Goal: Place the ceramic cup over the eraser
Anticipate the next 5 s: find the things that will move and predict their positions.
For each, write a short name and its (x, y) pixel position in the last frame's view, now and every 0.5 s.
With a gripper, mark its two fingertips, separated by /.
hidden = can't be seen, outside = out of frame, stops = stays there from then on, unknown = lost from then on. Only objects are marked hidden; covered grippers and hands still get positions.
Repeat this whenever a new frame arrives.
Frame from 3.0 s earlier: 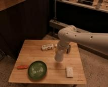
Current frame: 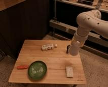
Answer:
white ceramic cup: (74, 49) (71, 51) (71, 50) (71, 47) (72, 43) (77, 42) (77, 42) (76, 43) (75, 43) (75, 44) (74, 44)
robot's right gripper: (76, 44)/(77, 44) (71, 46)/(73, 46) (72, 46)/(74, 46) (72, 40)/(74, 41) (74, 39)/(75, 39) (80, 38)/(81, 38) (81, 39)/(82, 40) (79, 38)/(80, 39) (78, 38)/(79, 39) (76, 38)/(77, 39) (75, 38)/(76, 39)

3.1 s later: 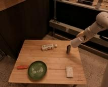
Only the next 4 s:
white ceramic cup: (77, 42) (76, 43) (75, 43) (75, 44) (74, 44) (73, 45) (72, 45) (71, 46) (71, 46)
robot's right gripper: (80, 39)/(81, 40) (79, 38)/(79, 39) (77, 38)/(78, 39) (76, 38)/(77, 39) (75, 39)/(76, 39) (74, 40)/(74, 41) (73, 42)/(74, 42) (73, 43)/(74, 43) (74, 44)/(74, 45)

